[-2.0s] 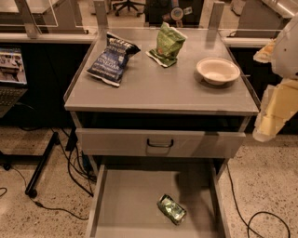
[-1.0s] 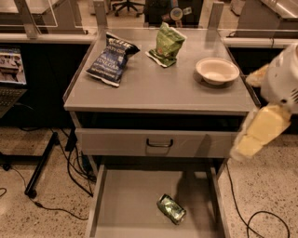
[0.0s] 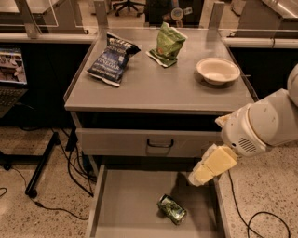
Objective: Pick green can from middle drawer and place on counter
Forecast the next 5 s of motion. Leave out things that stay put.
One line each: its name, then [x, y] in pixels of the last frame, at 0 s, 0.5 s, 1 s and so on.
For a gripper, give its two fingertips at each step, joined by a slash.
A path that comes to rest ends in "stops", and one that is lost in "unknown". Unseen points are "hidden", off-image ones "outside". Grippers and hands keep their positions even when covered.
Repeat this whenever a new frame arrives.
robot gripper: [192, 182]/[216, 121] [188, 194]/[215, 137] [183, 206]/[214, 154] [184, 206]/[214, 154] [184, 208]/[216, 154] [191, 209]/[220, 161] [198, 211]/[223, 167] [197, 211]/[223, 166] [194, 211]/[219, 165] [190, 207]/[214, 162] [188, 206]/[210, 163]

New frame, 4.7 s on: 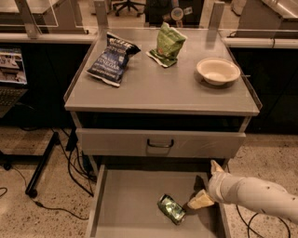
robot gripper: [189, 205]/[212, 161] [187, 206]/[209, 163] [186, 207]/[207, 165] [183, 208]/[205, 168] [178, 211]/[201, 174] [175, 212]/[199, 177] [173, 213]/[197, 180] [170, 215]/[196, 182] [167, 217]/[194, 187] [164, 219]/[193, 192] [163, 218]/[192, 194]

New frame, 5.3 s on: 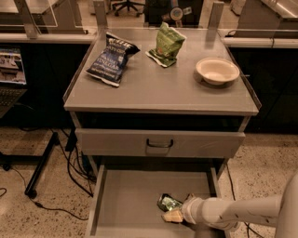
green can: [173, 206] [173, 204] [173, 202] [173, 200] [173, 198] [173, 193] [173, 187] [177, 194] [178, 199] [177, 197] [177, 192]
robot gripper: [163, 217]/[191, 195] [165, 214]/[189, 195] [167, 210]/[188, 195] [168, 208]/[187, 195] [168, 206]/[186, 194] [168, 203]/[186, 190] [169, 198]/[183, 184] [175, 207]/[188, 190] [176, 213]/[188, 195] [175, 211]/[187, 192] [176, 208]/[186, 185]

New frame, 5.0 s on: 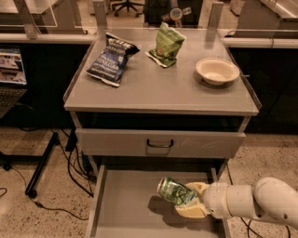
green can: [177, 192] [176, 184] [175, 175] [170, 159] [166, 143] [159, 126] [147, 104] [145, 98] [145, 84] [144, 68] [144, 57]
robot gripper: [176, 208]/[186, 185] [175, 200]/[185, 175] [173, 192]/[184, 165] [168, 176]/[180, 149] [163, 161]/[176, 132] [156, 144]/[170, 115] [145, 122]/[161, 95] [143, 116]/[159, 90] [143, 103]/[158, 77] [142, 87]/[157, 63] [142, 75]/[157, 53]

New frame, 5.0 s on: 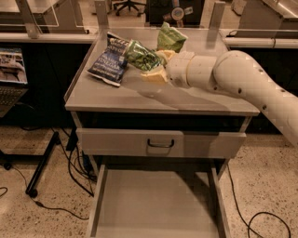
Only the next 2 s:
green can: [144, 57] [149, 60] [154, 63] [158, 63] [164, 66]
robot gripper: [142, 75]/[157, 53] [146, 76]/[162, 56] [151, 78]/[167, 60] [151, 81]/[171, 60] [148, 87]/[176, 56]

